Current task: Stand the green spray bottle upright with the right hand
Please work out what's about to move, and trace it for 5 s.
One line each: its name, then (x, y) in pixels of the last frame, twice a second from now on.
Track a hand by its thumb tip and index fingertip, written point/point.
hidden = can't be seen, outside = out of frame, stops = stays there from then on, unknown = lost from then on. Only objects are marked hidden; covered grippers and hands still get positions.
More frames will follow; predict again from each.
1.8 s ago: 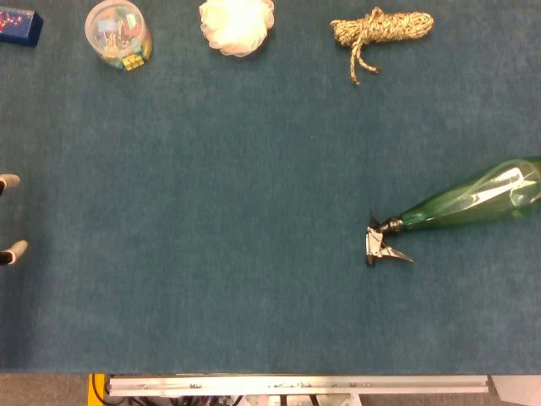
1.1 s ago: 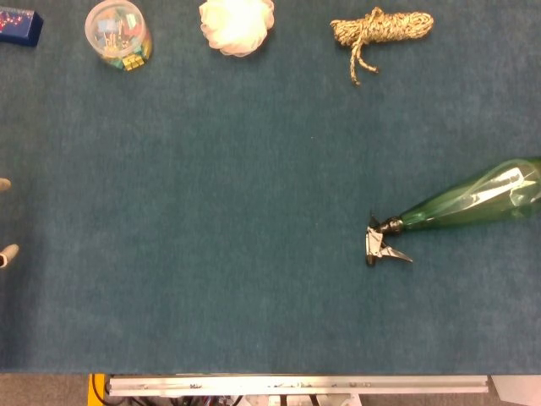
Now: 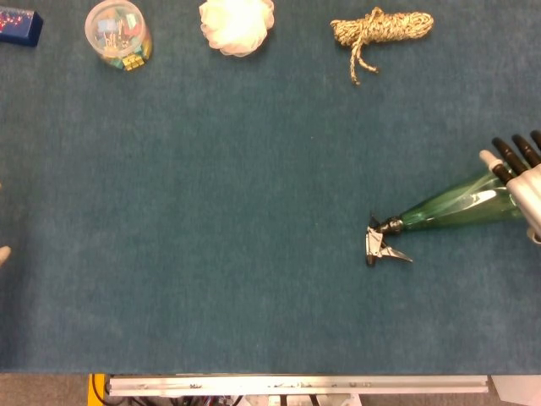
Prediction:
right robot hand: (529, 231)/(483, 154) (511, 235)/(461, 166) (500, 236)/(450, 169) (490, 235)/(439, 171) (483, 233)/(431, 170) (480, 231)/(430, 169) (479, 230)/(433, 171) (476, 227)/(438, 178) (476, 226)/(441, 183) (474, 226)/(441, 182) (468, 224)/(439, 178)

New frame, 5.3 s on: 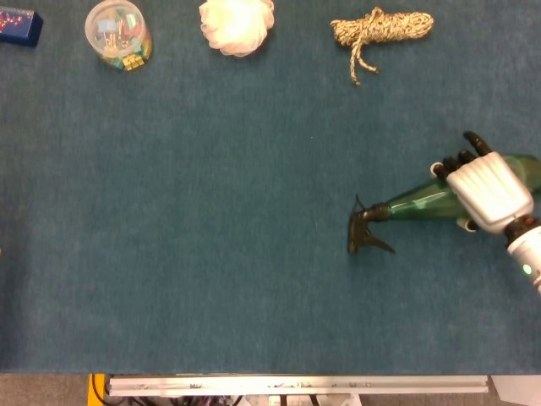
green spray bottle: (456, 197) (439, 193) (426, 196) (418, 192) (419, 185) (427, 178) (440, 174) (449, 172) (455, 170) (456, 166) (456, 166)
right robot hand: (459, 221)/(434, 173) (437, 214)/(416, 168) (421, 217)/(402, 169) (406, 215)/(396, 164) (403, 209)/(402, 155) (408, 202)/(416, 147) (417, 197)/(429, 143) (424, 195)/(438, 141) (431, 195)/(449, 137) (432, 195)/(468, 113) (438, 196)/(484, 107)

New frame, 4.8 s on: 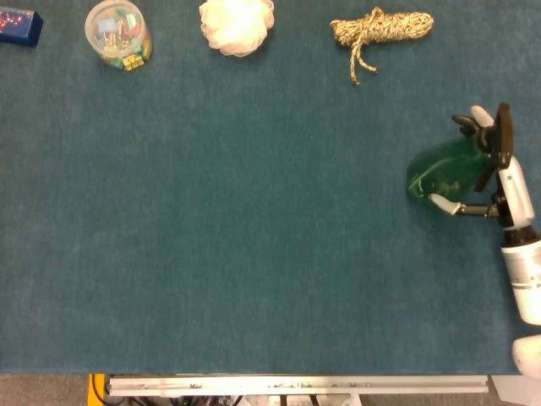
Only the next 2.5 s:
right robot hand: (431, 196)/(473, 108) (447, 195)/(499, 104) (482, 194)/(539, 100) (533, 185)/(539, 97) outside outside

